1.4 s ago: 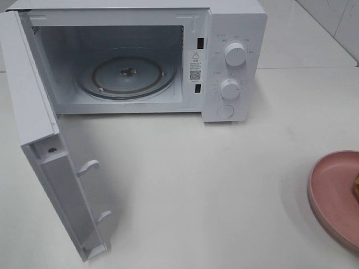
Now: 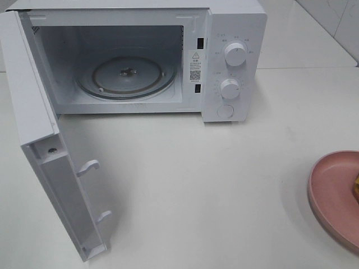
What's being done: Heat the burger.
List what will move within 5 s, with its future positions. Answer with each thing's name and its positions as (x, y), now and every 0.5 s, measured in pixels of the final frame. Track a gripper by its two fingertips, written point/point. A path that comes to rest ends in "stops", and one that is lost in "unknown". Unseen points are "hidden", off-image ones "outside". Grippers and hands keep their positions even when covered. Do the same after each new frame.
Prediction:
white microwave door: (49, 134) (49, 134) (49, 134) (49, 134) (49, 134) (49, 134) (49, 134) (49, 134) (67, 116) (89, 93) (111, 70)
black robot gripper: outside outside outside outside outside outside outside (22, 112)/(31, 143) (56, 95)/(66, 122) (97, 73)/(111, 97) (139, 52)/(155, 71)

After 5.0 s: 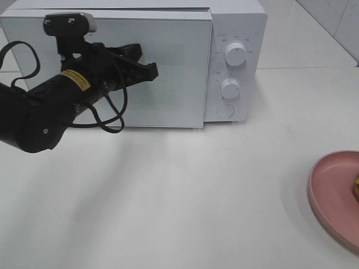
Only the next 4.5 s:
black robot gripper: (139, 52)/(155, 71) (171, 47)/(188, 68) (192, 75)/(203, 81) (206, 115)/(204, 140) (140, 120)/(136, 155) outside outside outside outside outside

